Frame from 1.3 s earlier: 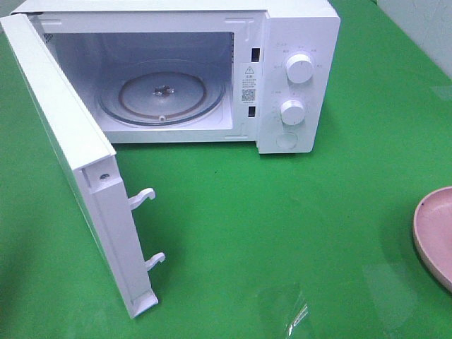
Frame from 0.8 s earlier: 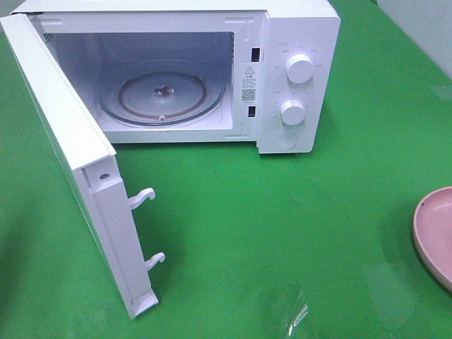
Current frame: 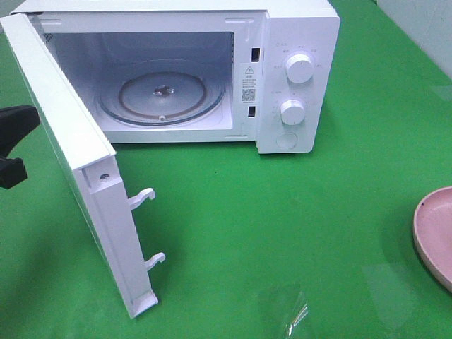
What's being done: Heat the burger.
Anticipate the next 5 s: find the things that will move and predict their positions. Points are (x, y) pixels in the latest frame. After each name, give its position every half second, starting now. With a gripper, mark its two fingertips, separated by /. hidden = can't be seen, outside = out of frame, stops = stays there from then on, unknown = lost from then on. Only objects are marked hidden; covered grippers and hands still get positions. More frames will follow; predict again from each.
white microwave door: (75, 153) (107, 138) (132, 119) (142, 104) (146, 93) (146, 91) (147, 88) stops
black robot gripper: (38, 117)/(26, 173) (88, 127)/(84, 179) (132, 106)/(139, 148) (166, 89)/(182, 124) (193, 75)/(218, 104) (202, 78)/(229, 103) (212, 81)/(241, 101) (228, 109)/(257, 132) (214, 194)/(245, 230) (120, 200)/(175, 223) (52, 189)/(126, 201)

